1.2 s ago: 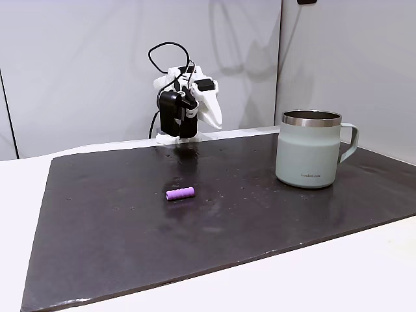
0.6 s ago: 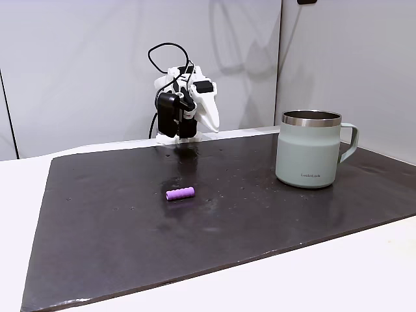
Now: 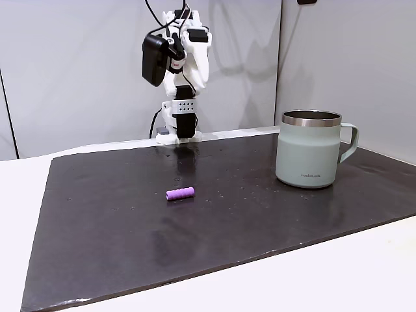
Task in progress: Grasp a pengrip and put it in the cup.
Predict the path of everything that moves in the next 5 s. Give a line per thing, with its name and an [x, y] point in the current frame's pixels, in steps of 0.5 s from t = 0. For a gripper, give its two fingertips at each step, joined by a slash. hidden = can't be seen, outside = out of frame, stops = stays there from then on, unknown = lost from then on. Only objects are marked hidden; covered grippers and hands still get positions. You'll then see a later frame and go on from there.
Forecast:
purple pen grip: [180, 194] [180, 194] [180, 194] [180, 194] [178, 191] [175, 185] [167, 110] [207, 84] [258, 78] [303, 91] [324, 110]
white robot gripper: [205, 82]/[203, 88] [192, 56]/[188, 74] [176, 118]/[173, 122] [179, 176]/[173, 168] [179, 190]/[175, 182] [176, 188]/[174, 183] [169, 111]/[167, 109] [209, 84]/[205, 83] [261, 77]/[256, 77] [309, 83]/[300, 87] [337, 73]/[317, 87]

